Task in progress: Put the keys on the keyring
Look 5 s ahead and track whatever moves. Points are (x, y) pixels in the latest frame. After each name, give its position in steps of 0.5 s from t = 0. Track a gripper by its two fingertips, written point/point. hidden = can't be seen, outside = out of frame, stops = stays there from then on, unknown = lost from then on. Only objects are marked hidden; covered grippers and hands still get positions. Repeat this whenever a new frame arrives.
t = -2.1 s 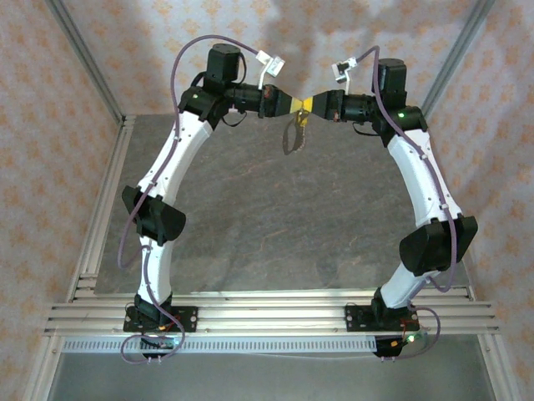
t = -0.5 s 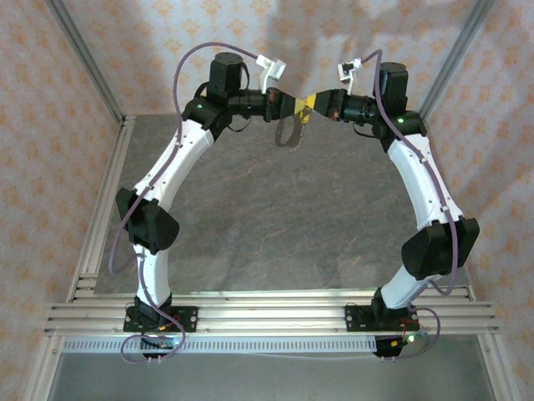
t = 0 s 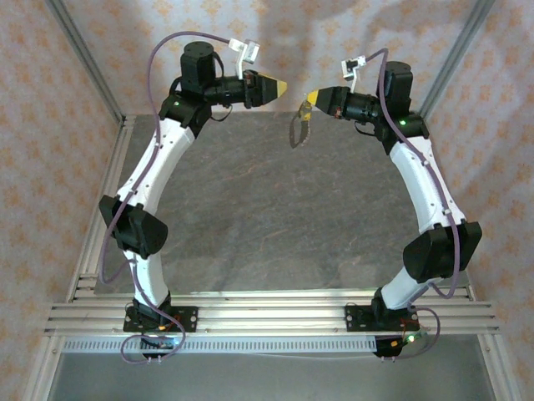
metal keyring holder with small rings: (300, 129) (300, 131) (296, 135) (295, 133) (298, 130) (297, 115) (295, 112) (295, 111) (297, 114) stops
key with yellow tag: (305, 112) (307, 117) (306, 118) (305, 118) (306, 114) (304, 97) stops
robot's left gripper: (280, 82)/(284, 85) (301, 105)/(303, 107) (302, 107)/(303, 109) (302, 103)/(302, 103) (301, 105)/(301, 105) (296, 83)/(296, 83) (298, 78)/(298, 78) stops
robot's right gripper: (309, 98)/(309, 98) (306, 100)/(306, 100) (306, 104)/(306, 104) (306, 105)/(306, 105) (306, 106)/(307, 107) (327, 94)/(331, 97) (318, 88)/(321, 89) (304, 92)/(304, 92) (302, 111)/(302, 111) (312, 102)/(316, 103) (313, 81)/(316, 81)

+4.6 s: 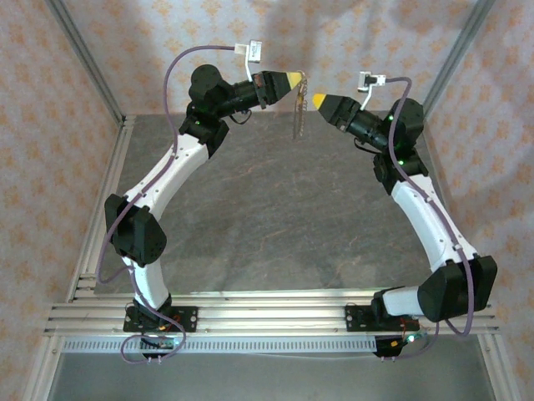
robot's left gripper: (298, 75)/(298, 75) (298, 76)/(298, 76) (298, 76)/(298, 76) (298, 75)/(298, 75) (298, 75)/(298, 75) (298, 75)/(298, 75) (300, 77)/(300, 77) (301, 80)/(301, 80) (297, 83)/(297, 83) (302, 87)/(302, 87) (304, 87)/(304, 87)
robot's right gripper: (314, 98)/(318, 99) (311, 79)/(314, 80) (309, 84)/(311, 84) (303, 89)/(303, 89) (292, 107)/(292, 107) (312, 100)/(317, 100) (305, 83)/(310, 84) (304, 89)/(304, 89) (298, 93)/(298, 93) (284, 124)/(292, 121) (328, 104)/(334, 106)

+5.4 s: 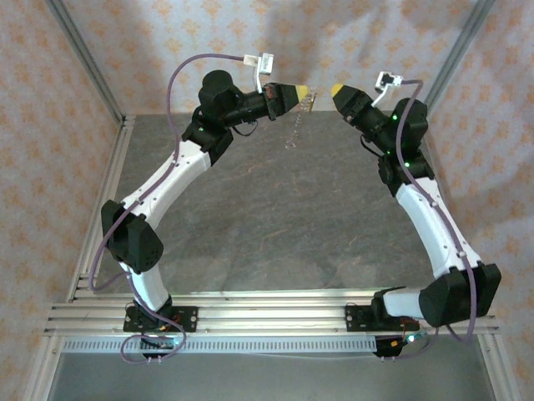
metal keyring holder with small rings: (300, 119) (288, 122) (308, 119) (308, 129) (310, 137) (308, 140) stops
key with yellow tag: (311, 102) (303, 107) (311, 110) (312, 117) (314, 126) stops
robot's left gripper: (305, 88)/(305, 88) (304, 85)/(304, 85) (306, 86)/(306, 86) (309, 99)/(309, 99) (313, 106)/(313, 106) (312, 111)/(312, 111) stops
robot's right gripper: (334, 88)/(337, 91) (295, 112)/(297, 113) (328, 115)/(330, 117) (329, 102)/(332, 104) (324, 110)/(326, 111) (324, 123)/(326, 123) (321, 123)/(323, 124) (322, 122)/(322, 122) (321, 122)/(323, 122) (322, 123)/(322, 123) (316, 124)/(316, 124)

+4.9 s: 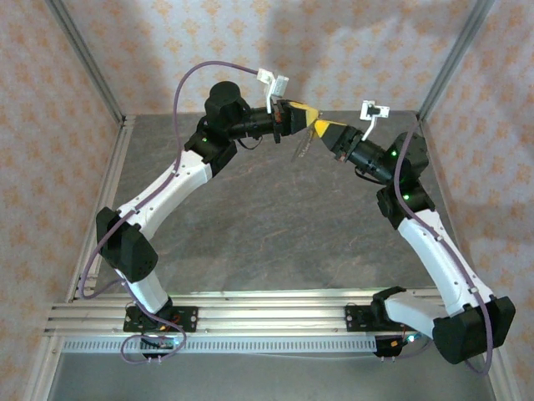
metal keyring holder with small rings: (306, 140) (305, 134) (303, 127) (308, 127) (312, 137) stops
key with yellow tag: (315, 130) (312, 126) (309, 123) (314, 123) (321, 131) (323, 131) (324, 129) stops
robot's left gripper: (316, 111)/(316, 112) (316, 112)/(316, 112) (312, 108)/(312, 109) (317, 108)/(317, 108) (322, 109)/(322, 109) (323, 109)/(323, 109) (324, 106)/(324, 106) stops
robot's right gripper: (317, 124)/(317, 124) (316, 125)/(316, 125) (306, 122)/(306, 122) (291, 133)/(291, 133) (317, 134)/(321, 133) (339, 123)/(342, 124) (341, 110)/(343, 111) (335, 109)/(337, 110) (329, 111)/(330, 112) stops

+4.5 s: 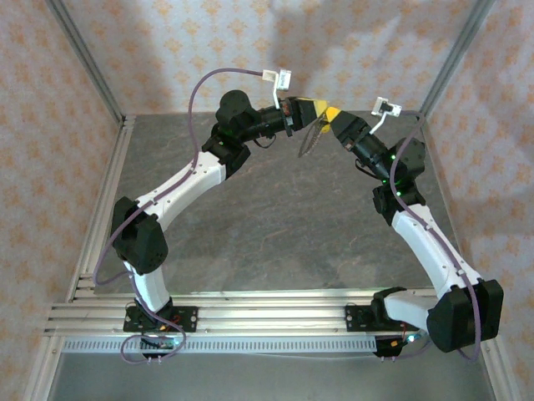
metal keyring holder with small rings: (311, 136) (314, 138) (317, 139) (319, 141) (319, 142) (319, 144) (300, 200) (273, 245) (267, 252) stops
key with yellow tag: (325, 125) (323, 127) (320, 129) (319, 131) (322, 132) (326, 133) (279, 205) (244, 238) (239, 242) stops
robot's left gripper: (325, 102)/(325, 102) (324, 104)/(325, 104) (324, 104)/(324, 104) (323, 104)/(325, 105) (321, 104)/(323, 106) (316, 104)/(319, 106) (329, 117)/(329, 117) (306, 113)/(306, 113) (264, 127)/(270, 126) (224, 127)/(233, 123) (211, 129)/(219, 124)
robot's right gripper: (329, 110)/(330, 111) (330, 108)/(331, 109) (331, 108)/(331, 108) (332, 114)/(332, 114) (333, 115)/(333, 115) (333, 115)/(333, 115) (332, 115)/(332, 115) (325, 151)/(326, 152) (272, 206)/(282, 208) (248, 239)/(260, 235) (243, 249)/(255, 242)

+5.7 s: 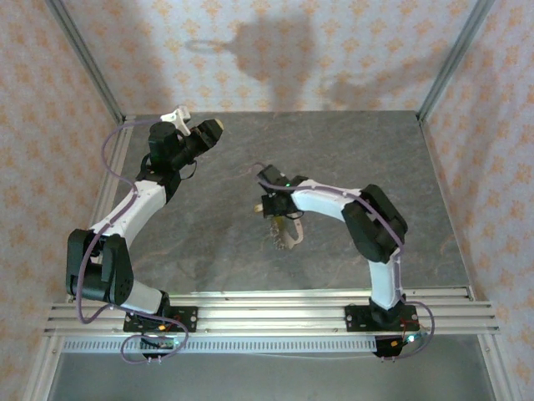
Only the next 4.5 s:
metal keyring holder with small rings: (286, 230) (299, 223) (299, 221) (299, 219) (300, 217) (300, 215) (295, 211) stops
key with yellow tag: (264, 209) (286, 195) (292, 191) (292, 189) (291, 186) (291, 184) (286, 178) stops
robot's left gripper: (212, 129)/(220, 123) (225, 130)/(233, 125) (235, 134)/(244, 129) (241, 136)/(249, 132) (243, 136)/(252, 132) (252, 145)/(261, 140) (269, 163)/(276, 157) (280, 164)/(286, 159) (283, 166)/(288, 162) (286, 169)/(290, 166)
robot's right gripper: (274, 209)/(274, 209) (283, 189)/(296, 189) (289, 192)/(301, 192) (290, 195)/(295, 195) (294, 193)/(294, 193) (297, 184)/(297, 184) (294, 178)/(294, 178) stops

